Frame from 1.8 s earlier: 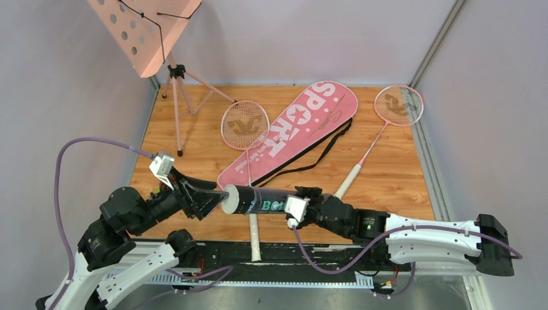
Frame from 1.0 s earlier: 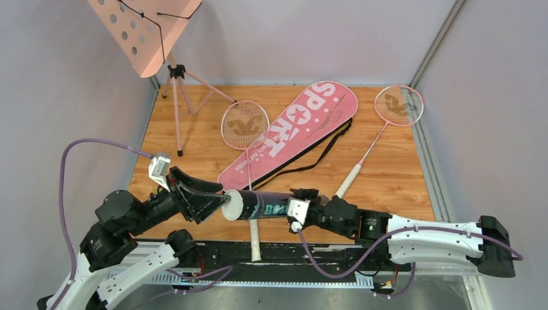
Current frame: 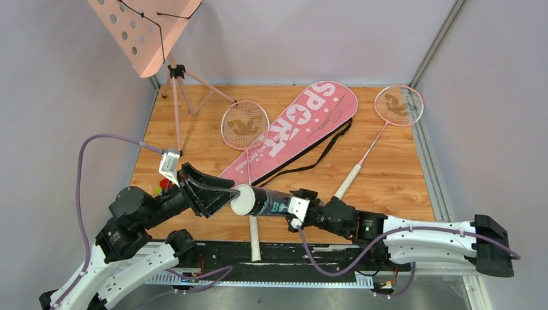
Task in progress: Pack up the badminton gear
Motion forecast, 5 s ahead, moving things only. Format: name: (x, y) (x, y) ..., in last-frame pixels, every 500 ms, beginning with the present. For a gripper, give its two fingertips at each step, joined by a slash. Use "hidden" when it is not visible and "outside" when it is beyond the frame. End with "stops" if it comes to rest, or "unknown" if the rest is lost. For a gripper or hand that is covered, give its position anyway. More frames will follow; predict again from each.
black shuttlecock tube: (277, 203) (299, 174) (321, 146) (354, 146) (390, 168) (402, 190) (398, 196) (395, 196) (393, 193) (391, 189) (390, 188)
robot's left gripper: (235, 181)/(240, 190) (228, 156)/(245, 172) (219, 161)/(242, 176) (216, 163)/(238, 178) (216, 164)/(238, 179) (216, 165)/(239, 180) (217, 165)/(239, 181) (217, 165)/(239, 181) (216, 165)/(239, 181) (236, 179)/(256, 188) (245, 193)/(256, 196)
robot's right gripper: (282, 213)/(288, 193) (284, 214)/(293, 195) (291, 171)/(307, 165) (336, 143)/(350, 152) (367, 171)/(378, 187) (376, 192)/(385, 209) (375, 197)/(385, 214) (376, 194)/(389, 216) (383, 178)/(394, 200) (354, 158)/(361, 168) (325, 165)/(332, 170)

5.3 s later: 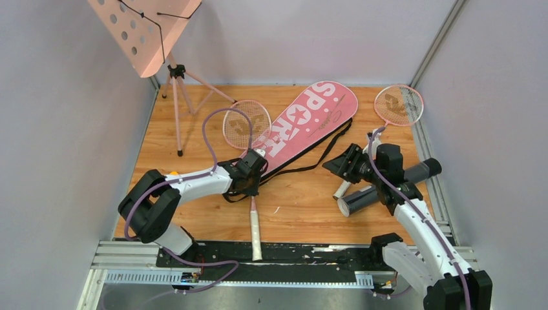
pink badminton racket: (251, 172) (260, 173) (259, 172) (258, 171) (257, 171) (258, 167) (282, 159) (318, 159) (329, 164) (328, 168) (329, 170)
robot's left gripper: (251, 191)/(255, 191) (255, 192)/(255, 192) (257, 193)/(257, 193) (255, 192)/(255, 192) (254, 192)/(254, 192) (249, 189)/(262, 191) (252, 183)/(267, 189) (266, 155)/(279, 165) (266, 158)/(275, 168) (263, 165)/(272, 176) (269, 171)/(269, 171)
robot's right gripper: (323, 165)/(330, 169) (293, 168)/(300, 173) (267, 167)/(273, 172) (258, 169)/(260, 170) (254, 169)/(255, 170) (253, 168)/(254, 169) (282, 152)/(283, 152) (318, 159)/(318, 159) (322, 172)/(323, 173) stops

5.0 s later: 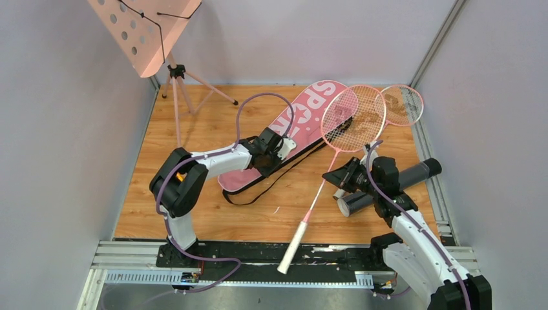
pink badminton racket: (329, 170) (326, 180) (324, 192) (319, 191) (314, 195) (308, 194) (303, 183) (299, 185) (297, 186) (294, 180) (292, 169)
pink racket bag: (295, 134) (295, 134) (295, 135) (295, 137) (293, 139) (290, 141) (286, 144) (280, 144) (278, 143) (281, 146) (284, 149)
robot's left gripper: (269, 171)/(269, 171) (271, 167)/(271, 167) (274, 160)/(274, 160) (277, 163)/(277, 163) (278, 167)/(278, 167) (277, 173)/(277, 173) (274, 176)/(275, 177) (262, 170)/(275, 180) (263, 172)/(270, 177) (273, 174)/(273, 174) (274, 184)/(274, 184)
robot's right gripper: (323, 175)/(324, 176) (323, 180)/(324, 181) (324, 189)/(324, 190) (317, 186)/(318, 187) (311, 193)/(312, 194) (306, 184)/(307, 184) (302, 176)/(302, 176) (296, 178)/(296, 179) (294, 179)/(295, 180) (288, 184)/(289, 185) (291, 161)/(291, 162)

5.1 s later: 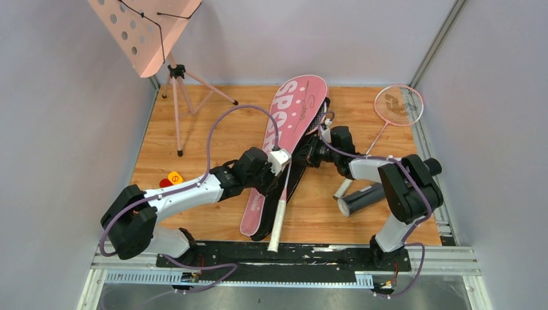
pink badminton racket: (291, 166) (292, 156) (288, 154) (283, 154) (276, 154) hidden hidden hidden hidden hidden hidden
pink badminton racket: (378, 136) (378, 136) (378, 136) (378, 136) (378, 136) (378, 136) (377, 136) (374, 133) (361, 134) (326, 139) (292, 151)
robot's left gripper: (277, 185)/(277, 185) (286, 186)/(286, 186) (283, 181)/(283, 181) (273, 183)/(273, 183) (263, 173)/(279, 180) (258, 155)/(278, 169) (239, 166)/(255, 187) (231, 165)/(248, 185) (221, 160)/(241, 178) (211, 155)/(234, 170) (237, 167)/(256, 180)
robot's right gripper: (290, 156)/(290, 157) (289, 142)/(290, 143) (284, 145)/(285, 146) (281, 149)/(286, 154) (293, 158)/(304, 165) (337, 149)/(347, 159) (359, 151)/(367, 160) (359, 146)/(363, 151) (351, 151)/(351, 152) (323, 149)/(324, 150) (282, 171)/(283, 172)

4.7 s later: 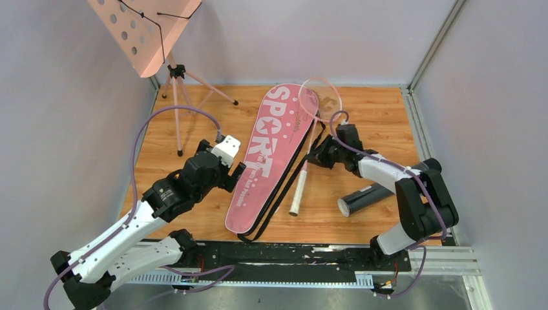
pink badminton racket: (312, 140) (289, 152) (288, 150) (295, 148) (298, 150) (305, 141) (337, 135) (337, 152) (336, 164) (334, 167) (329, 174)
robot's left gripper: (213, 157)/(236, 171) (247, 177)/(265, 190) (260, 185)/(275, 197) (261, 192)/(266, 195) (263, 196)/(268, 198) (264, 192)/(276, 198) (260, 183)/(274, 191) (257, 184)/(271, 194) (263, 180)/(276, 191) (268, 180)/(277, 189) (276, 186)/(276, 186)
robot's right gripper: (306, 157)/(307, 158) (278, 173)/(279, 174) (275, 168)/(276, 169) (277, 168)/(278, 169) (280, 161)/(283, 164) (287, 157)/(287, 158) (314, 158)/(315, 159) (318, 179)/(319, 180) (319, 185)/(320, 185) (318, 186)/(319, 187) (315, 191)/(316, 192)

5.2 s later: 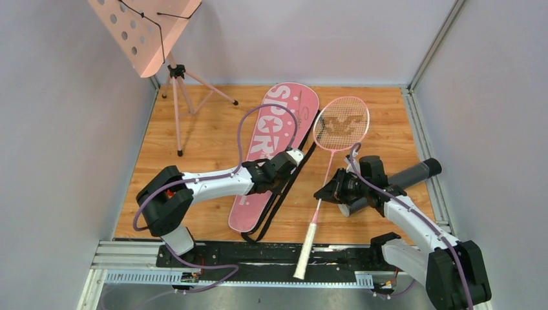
pink badminton racket: (326, 178) (321, 188) (313, 198) (305, 204) (299, 193) (294, 180) (290, 170) hidden hidden hidden hidden
pink racket bag: (277, 152) (278, 154) (278, 155) (279, 158) (282, 162) stops
robot's left gripper: (279, 184)/(279, 184) (281, 179)/(281, 179) (284, 179)/(284, 179) (284, 183)/(284, 183) (289, 190)/(289, 190) (290, 194)/(290, 194) (290, 194)/(290, 194) (289, 190)/(289, 190) (278, 183)/(282, 185) (274, 191)/(280, 195) (267, 198)/(274, 202)
robot's right gripper: (314, 195)/(315, 196) (311, 202)/(312, 203) (304, 213)/(305, 214) (299, 216)/(300, 217) (292, 207)/(293, 208) (282, 189)/(283, 189) (279, 174)/(280, 174) (276, 168)/(279, 170) (282, 170)/(292, 177) (300, 167)/(313, 174) (298, 168)/(310, 175)

